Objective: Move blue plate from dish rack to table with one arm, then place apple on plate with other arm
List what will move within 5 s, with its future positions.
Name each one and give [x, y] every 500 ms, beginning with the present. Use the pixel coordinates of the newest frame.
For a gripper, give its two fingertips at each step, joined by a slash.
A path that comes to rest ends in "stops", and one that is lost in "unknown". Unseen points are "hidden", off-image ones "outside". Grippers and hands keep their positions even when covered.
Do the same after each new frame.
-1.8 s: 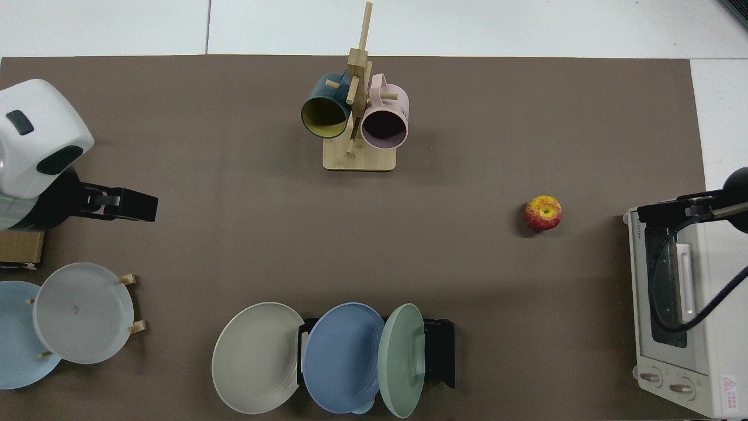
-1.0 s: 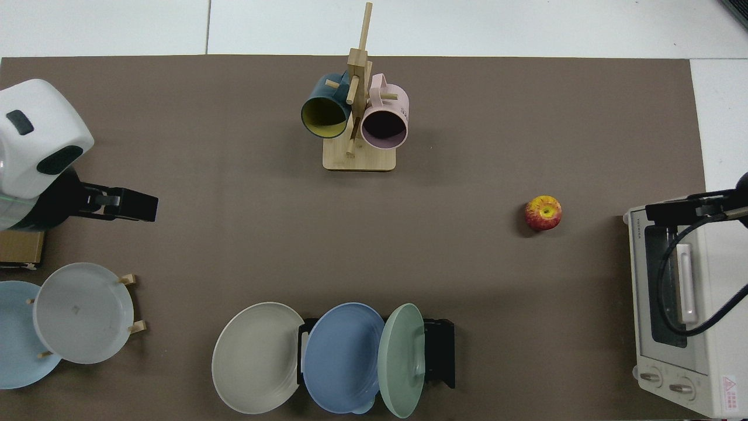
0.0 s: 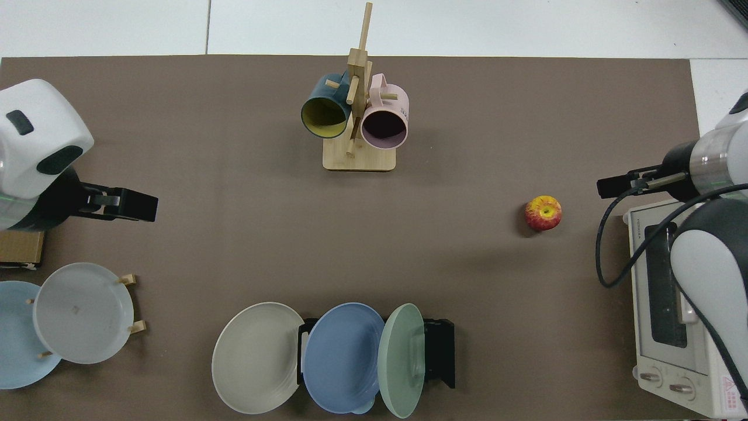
blue plate: [345, 358] [345, 358] [345, 358] [345, 358] [345, 358] [345, 358] [348, 358] [334, 348] [305, 298] [306, 244] [320, 229]
red and yellow apple: [542, 213] [542, 213] [542, 213] [542, 213] [542, 213] [542, 213] [542, 213] [542, 213] [539, 201] [548, 186] [579, 193]
robot's left gripper: [149, 213]/[77, 207] [149, 213]/[77, 207] [149, 213]/[77, 207] [167, 247]/[97, 239] [286, 304]/[232, 295] [336, 352]/[291, 342] [338, 363]/[313, 359] [318, 367]/[310, 366] [282, 307]/[274, 306] [278, 246]/[272, 246] [293, 234]/[288, 235]
robot's right gripper: [659, 178]/[604, 189] [661, 180]/[606, 190] [651, 188]/[598, 198] [591, 190]/[545, 201] [575, 199]/[533, 208] [568, 203]/[528, 211] [566, 206]/[526, 214] [558, 206]/[526, 213] [547, 201]/[518, 207] [560, 177]/[528, 184] [589, 186]/[554, 193]

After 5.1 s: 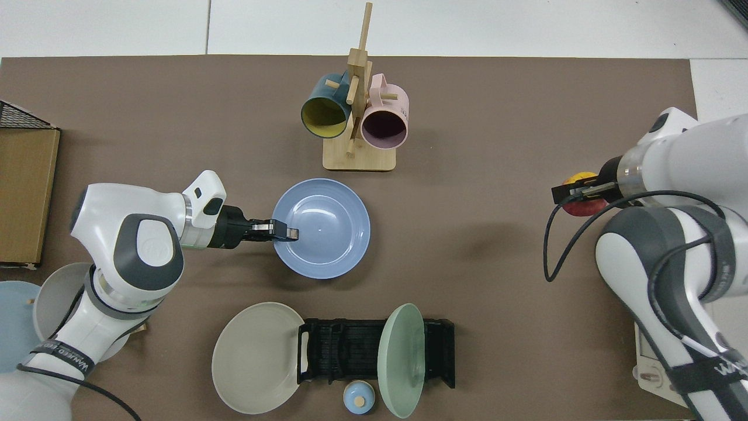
blue plate: [321, 228] [345, 230] [362, 229] stops
red and yellow apple: [583, 194] [587, 201] [510, 210] [415, 232] [359, 252] [362, 242] [363, 236] stops
robot's left gripper: [297, 234]/[292, 235] [323, 235]/[316, 236] [331, 225]/[308, 227] [296, 204]/[253, 202] [253, 213]/[196, 208] [228, 231]/[163, 228] [205, 228]/[140, 227] [188, 227]/[122, 227] [189, 206]/[122, 203] [176, 197]/[108, 196] [180, 199]/[112, 197]
robot's right gripper: [595, 188]/[559, 195] [608, 195]/[573, 203] [518, 205]/[481, 209] [431, 226]/[396, 227] [371, 251]/[339, 252] [375, 237]/[344, 240] [384, 225]/[353, 227] [380, 229]/[349, 231] [392, 217]/[350, 219] [492, 195]/[442, 195] [601, 209]/[546, 212]

